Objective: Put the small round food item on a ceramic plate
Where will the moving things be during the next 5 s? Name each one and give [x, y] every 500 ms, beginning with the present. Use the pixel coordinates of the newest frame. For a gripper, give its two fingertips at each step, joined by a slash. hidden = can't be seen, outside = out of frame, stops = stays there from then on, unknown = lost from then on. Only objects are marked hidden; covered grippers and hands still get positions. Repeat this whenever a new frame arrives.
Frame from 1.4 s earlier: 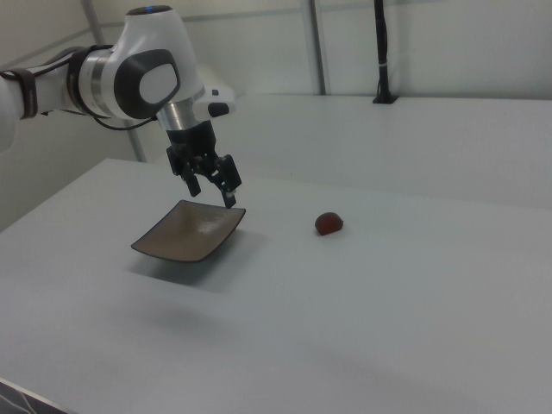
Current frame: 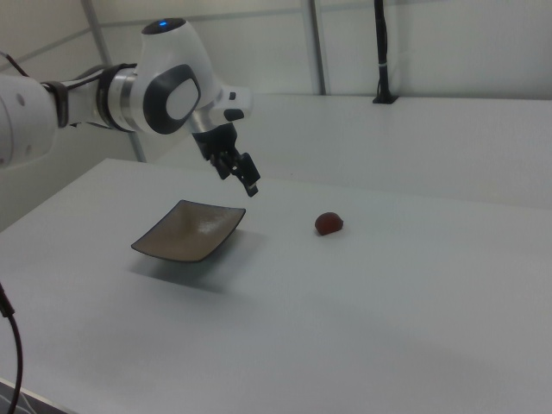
small round reddish-brown food item: [329, 223] [329, 223] [329, 223] [329, 223] [319, 218] [300, 208] [281, 197] [252, 203] [215, 222] [191, 235] [191, 235]
gripper: [253, 193]/[228, 178] [293, 179]/[273, 158] [325, 205]/[308, 186] [338, 226]/[322, 208] [340, 232]/[328, 220] [337, 219]/[333, 215] [300, 195]/[295, 191] [250, 200]/[245, 196] [206, 210]/[199, 206] [200, 223]/[179, 213] [199, 221]/[177, 213]

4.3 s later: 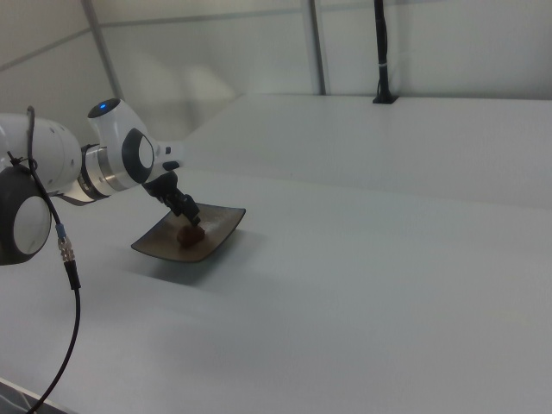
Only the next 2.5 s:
gripper: [198, 222]/[182, 214] [201, 226]/[180, 216] [193, 213]/[163, 209] [196, 216]/[162, 211] [208, 206]/[173, 195] [210, 205]/[174, 195]

